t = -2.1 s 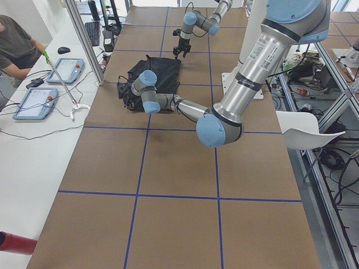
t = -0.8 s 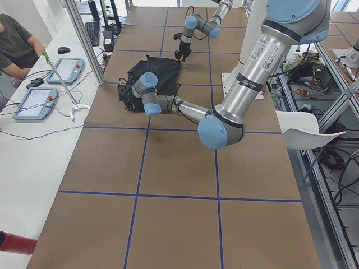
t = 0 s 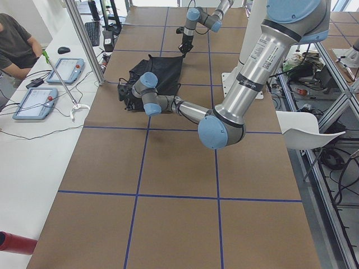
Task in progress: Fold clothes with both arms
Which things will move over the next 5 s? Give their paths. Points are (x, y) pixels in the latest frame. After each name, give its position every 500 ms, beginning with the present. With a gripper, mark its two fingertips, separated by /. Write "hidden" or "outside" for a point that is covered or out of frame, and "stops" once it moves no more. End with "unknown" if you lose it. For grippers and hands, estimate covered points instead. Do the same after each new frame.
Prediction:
black t-shirt: (155, 82) (169, 78) (182, 75) (188, 73) (187, 74) (186, 74) (185, 75) (183, 75) (179, 77) (173, 79) (167, 82)
robot's left gripper: (126, 108)/(125, 99) (127, 107)/(125, 98) (134, 99)/(133, 90) (151, 92)/(149, 83) (179, 97)/(175, 89) (187, 102)/(184, 95) (187, 102)/(184, 97) (180, 97)/(180, 97) (158, 94)/(158, 94) (130, 90)/(130, 90) (122, 90)/(123, 84)
robot's right gripper: (185, 56)/(185, 56) (198, 48)/(198, 48) (221, 52)/(221, 52) (222, 51)/(226, 49) (202, 42)/(212, 38) (194, 42)/(205, 39) (194, 43)/(205, 39) (194, 43)/(205, 39) (194, 42)/(205, 39) (192, 42)/(203, 39) (186, 44)/(196, 42)

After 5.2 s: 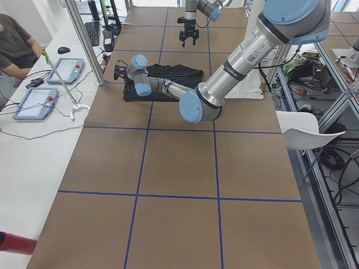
robot's left gripper: (126, 93)/(127, 83) (139, 105)/(141, 92) (142, 108)/(143, 95) (143, 111)/(144, 98) (144, 113)/(144, 100) stops
robot's right gripper: (184, 49)/(194, 47) (189, 62)/(195, 58) (195, 68)/(194, 62) (197, 72)/(194, 67) (199, 75)/(196, 71) (197, 72)/(197, 72) (199, 62)/(199, 62) (201, 61)/(200, 60) (202, 64)/(199, 57) (198, 70)/(196, 63) (198, 69)/(197, 67)

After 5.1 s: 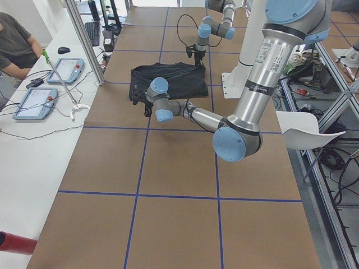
robot's right gripper: (197, 69)/(197, 68) (196, 64)/(196, 64) (201, 62)/(201, 62) (202, 63)/(201, 58) (191, 64)/(190, 55) (175, 68)/(175, 60) (165, 71)/(165, 62) (174, 69)/(173, 60) (183, 70)/(182, 61) (183, 69)/(181, 60) (182, 67)/(180, 58)

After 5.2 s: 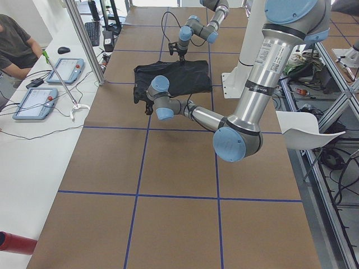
robot's left gripper: (146, 112)/(146, 98) (146, 111)/(146, 97) (147, 111)/(146, 98) (148, 113)/(148, 99) (149, 113)/(148, 99) (149, 111)/(148, 97) (149, 110)/(148, 96) (151, 107)/(151, 93) (153, 105)/(153, 90) (154, 102)/(154, 87) (155, 101)/(155, 86)
robot's right gripper: (182, 64)/(180, 55) (183, 57)/(181, 48) (174, 63)/(172, 53) (164, 71)/(163, 61) (161, 68)/(159, 59) (162, 58)/(160, 49) (160, 57)/(159, 47) (157, 60)/(156, 51) (152, 61)/(151, 52) (149, 57)/(148, 48) (148, 53)/(147, 44)

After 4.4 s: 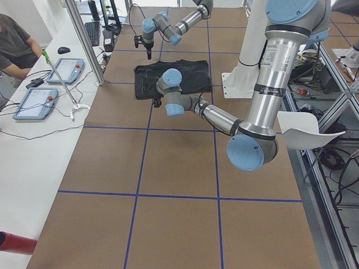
robot's right gripper: (150, 58)/(149, 49) (148, 53)/(147, 44) (147, 54)/(146, 46) (146, 63)/(146, 54) (144, 69)/(144, 60) (144, 70)/(145, 61) (145, 71)/(145, 62) (145, 69)/(145, 61) (146, 62)/(145, 54) (144, 60)/(143, 52) (151, 69)/(150, 61)

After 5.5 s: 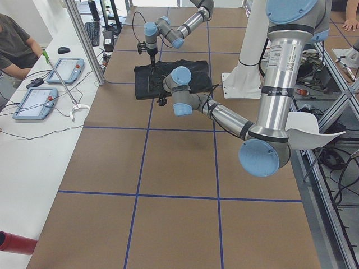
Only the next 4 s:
robot's right gripper: (155, 68)/(154, 60) (154, 62)/(153, 54) (156, 54)/(157, 46) (165, 52)/(173, 48) (178, 57)/(187, 55) (188, 60)/(197, 58) (190, 61)/(199, 60) (191, 63)/(199, 61) (193, 64)/(200, 62)

